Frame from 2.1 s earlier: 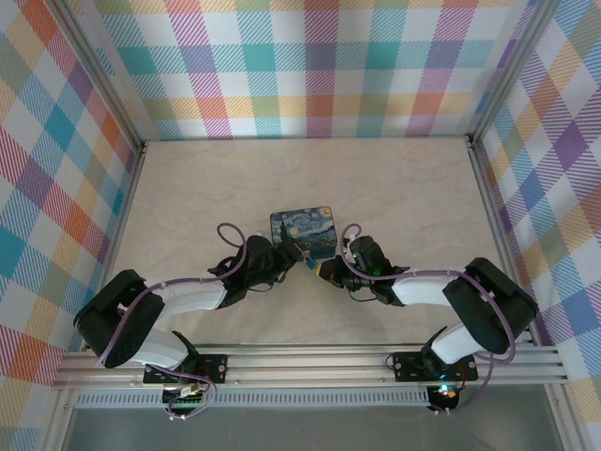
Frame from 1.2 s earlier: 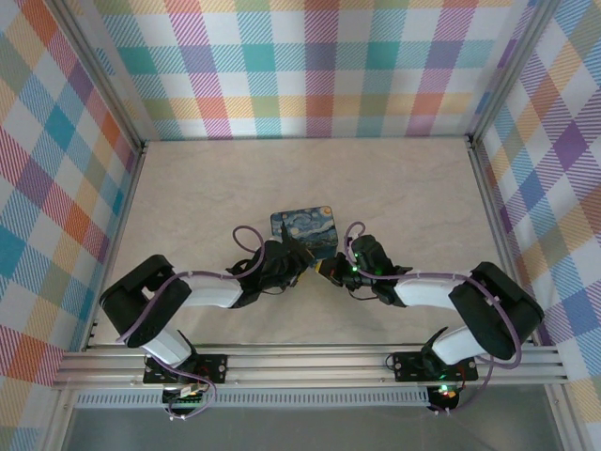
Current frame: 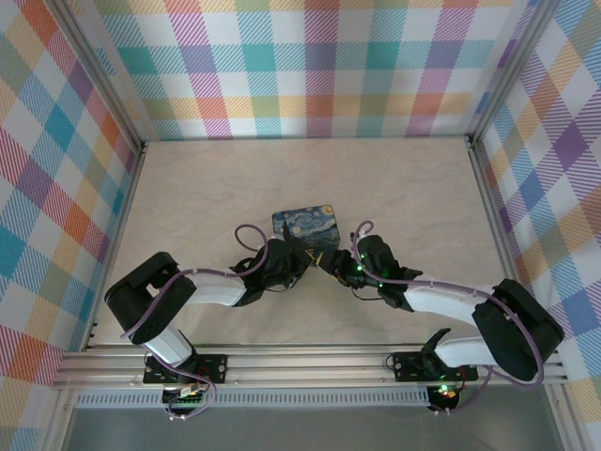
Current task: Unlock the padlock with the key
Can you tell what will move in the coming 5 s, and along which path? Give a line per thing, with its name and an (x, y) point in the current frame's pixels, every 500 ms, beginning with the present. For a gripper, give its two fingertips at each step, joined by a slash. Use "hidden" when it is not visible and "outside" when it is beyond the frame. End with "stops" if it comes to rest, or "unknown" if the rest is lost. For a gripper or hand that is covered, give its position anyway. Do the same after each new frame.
robot's right gripper: (318, 262)/(325, 267) (323, 249)/(346, 253) (322, 257)/(347, 239) (309, 284)/(324, 251) (315, 287)/(323, 260) (314, 278)/(320, 261) (314, 271)/(317, 263) (315, 264)/(315, 264) stops

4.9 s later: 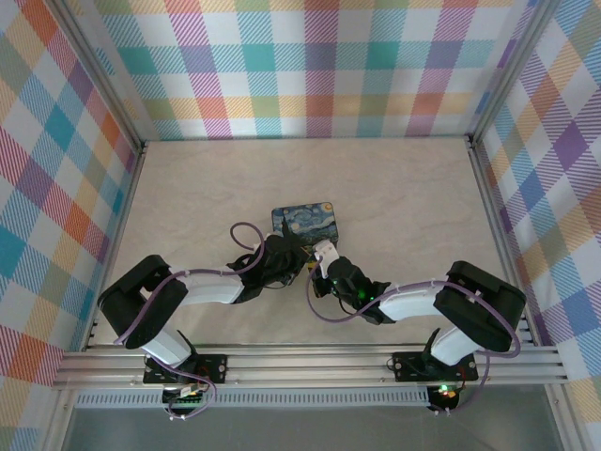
robot's left gripper: (307, 258)/(307, 256) (305, 259)/(306, 258) (304, 258)/(308, 252) (277, 247)/(286, 235) (249, 236)/(263, 218) (262, 233)/(280, 216) (266, 242)/(284, 226) (267, 242)/(285, 226) (264, 244)/(282, 228) (262, 250)/(281, 235) (263, 253)/(282, 238)

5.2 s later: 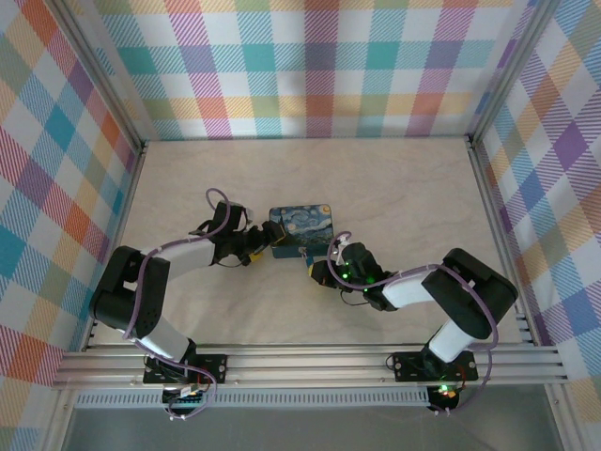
robot's left gripper: (263, 253)/(282, 238) (258, 255)/(279, 240) (247, 229)/(271, 213) (260, 206)/(283, 194) (268, 221)/(289, 209) (260, 217)/(282, 206) (258, 205)/(280, 194) (286, 220)/(308, 210) (288, 228)/(310, 217) stops
robot's right gripper: (311, 269)/(312, 270) (314, 268)/(321, 270) (317, 258)/(332, 262) (307, 245)/(326, 250) (304, 238)/(322, 243) (310, 238)/(327, 242) (318, 242)/(331, 241) (313, 248)/(323, 250) (307, 251)/(316, 252) (305, 252)/(314, 252) (303, 254)/(311, 253)

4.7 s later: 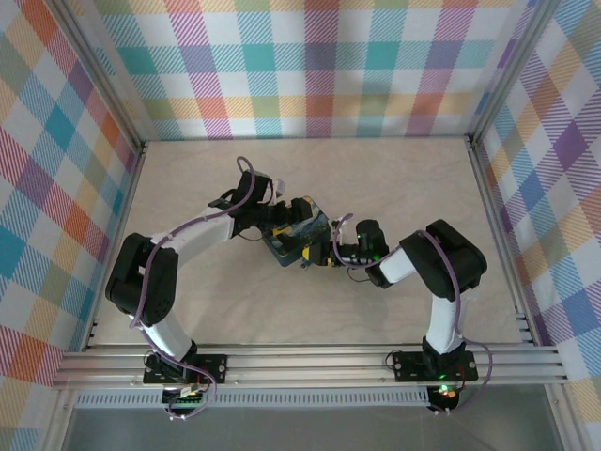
small blue padlock with key: (307, 260) (306, 261) (305, 260) (305, 259) (305, 261) (305, 260) (307, 258) (308, 255) (310, 252) (314, 251) (318, 249)
robot's left gripper: (288, 227)/(311, 216) (288, 227)/(311, 216) (288, 227)/(311, 216) (287, 226)/(311, 215) (286, 225)/(310, 214) (285, 225)/(309, 214) (284, 229)/(309, 218) (283, 232)/(308, 221) (283, 233)/(308, 222) (280, 230)/(305, 219) (250, 218)/(277, 208)
robot's right gripper: (304, 253)/(313, 252) (301, 255)/(309, 253) (301, 255)/(307, 254) (303, 255)/(307, 255) (305, 255)/(307, 254) (307, 255)/(307, 255) (310, 252)/(310, 253) (311, 250)/(311, 250) (314, 245)/(314, 245) (319, 245)/(319, 245) (326, 238)/(326, 238)

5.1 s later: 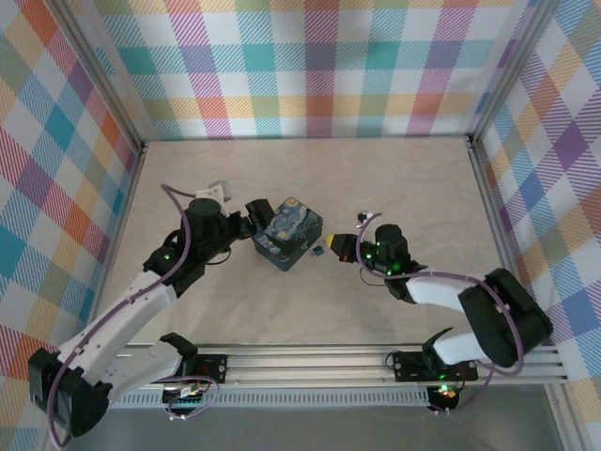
robot's left gripper: (241, 216)/(268, 206) (212, 224)/(242, 213) (187, 239)/(220, 225) (174, 235)/(212, 227) (172, 240)/(208, 233) (178, 241)/(214, 235) (184, 241)/(218, 236) (187, 234)/(221, 230) (194, 224)/(227, 224) (193, 230)/(225, 229) (183, 222)/(214, 216)
robot's right gripper: (329, 239)/(329, 239) (345, 253)/(353, 253) (365, 254)/(398, 252) (387, 241)/(421, 240) (396, 236)/(429, 238) (395, 221)/(427, 221) (399, 213)/(430, 214) stops

